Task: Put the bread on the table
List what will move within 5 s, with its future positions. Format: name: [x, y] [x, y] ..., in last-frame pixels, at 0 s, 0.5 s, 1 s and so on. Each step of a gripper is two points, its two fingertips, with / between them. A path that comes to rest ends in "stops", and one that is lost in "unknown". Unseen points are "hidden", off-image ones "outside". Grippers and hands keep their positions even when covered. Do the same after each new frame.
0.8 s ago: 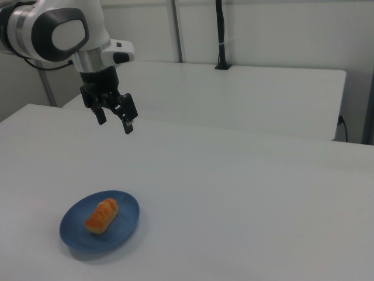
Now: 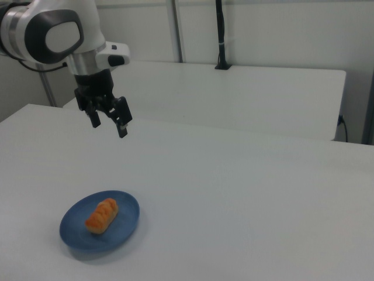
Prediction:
golden bread roll: [102, 216] [102, 216] [102, 216] [102, 216] [101, 216] [100, 216] [98, 216] [94, 198] [120, 180] [151, 172] [191, 205]
gripper: [125, 135]/[100, 127] [102, 174]/[78, 164] [101, 198]/[78, 188] [108, 212]/[86, 202] [108, 218]/[86, 207] [108, 221]/[89, 213] [104, 222]/[95, 218] [96, 204]/[93, 203] [110, 168]/[107, 167] [157, 170]/[153, 169] [217, 202]/[213, 201]

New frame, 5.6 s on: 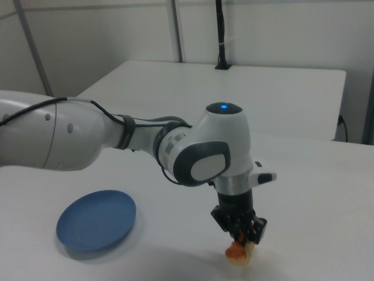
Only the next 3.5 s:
golden bread roll: [241, 246] [249, 258] [256, 266] stops
gripper: [246, 248]/[242, 247] [252, 268]/[247, 266] [265, 271]/[236, 261] [270, 269]/[235, 257] [265, 227]/[233, 214] [192, 159]/[167, 147] [122, 133]/[99, 125] [123, 134]/[100, 125]

